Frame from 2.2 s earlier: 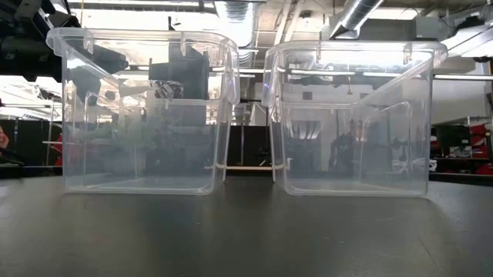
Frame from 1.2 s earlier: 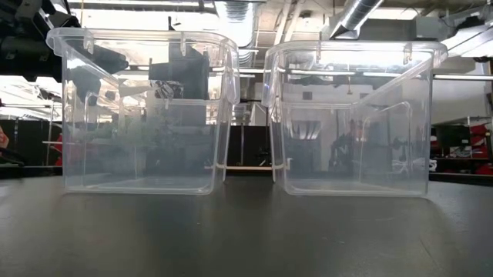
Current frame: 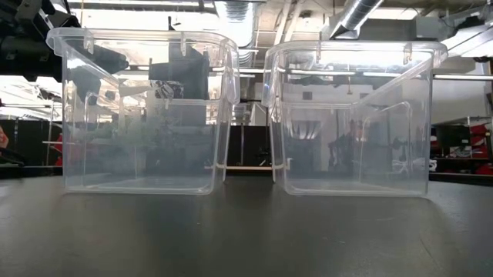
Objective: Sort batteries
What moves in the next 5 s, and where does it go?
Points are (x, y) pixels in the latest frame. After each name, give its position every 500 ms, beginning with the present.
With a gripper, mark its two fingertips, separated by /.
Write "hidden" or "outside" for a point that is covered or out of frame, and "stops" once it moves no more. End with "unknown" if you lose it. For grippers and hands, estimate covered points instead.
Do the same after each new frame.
black and copper battery: hidden hidden hidden (340, 68) (336, 134) (334, 178) stops
left gripper: (126, 57)/(129, 64) (123, 55)/(127, 62) (108, 36)/(115, 38) (117, 13)/(124, 12) outside outside (86, 5)/(92, 4) (86, 5)/(92, 4) (86, 5)/(92, 4) outside outside
right gripper: outside outside (313, 51)/(320, 52) (325, 61)/(337, 63) (337, 43)/(354, 47) outside outside outside outside outside outside

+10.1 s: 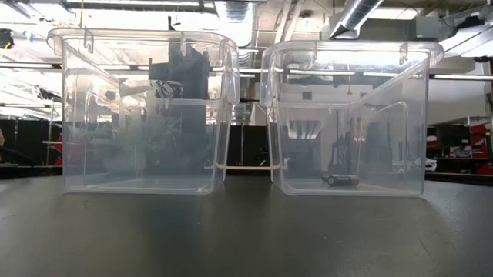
black and copper battery: hidden hidden hidden hidden (318, 103) (296, 178) (290, 177) stops
left gripper: outside outside outside outside (70, 29)/(92, 13) (3, 48)/(53, 25) outside outside outside outside outside
right gripper: outside outside outside outside (314, 38)/(320, 46) (298, 8)/(301, 23) (298, 3)/(300, 17) stops

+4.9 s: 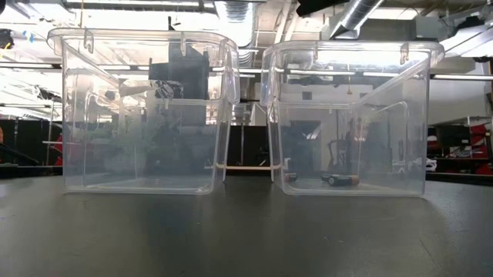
left gripper: outside outside outside outside outside outside (181, 60)/(190, 58) (183, 68)/(203, 65) outside outside outside

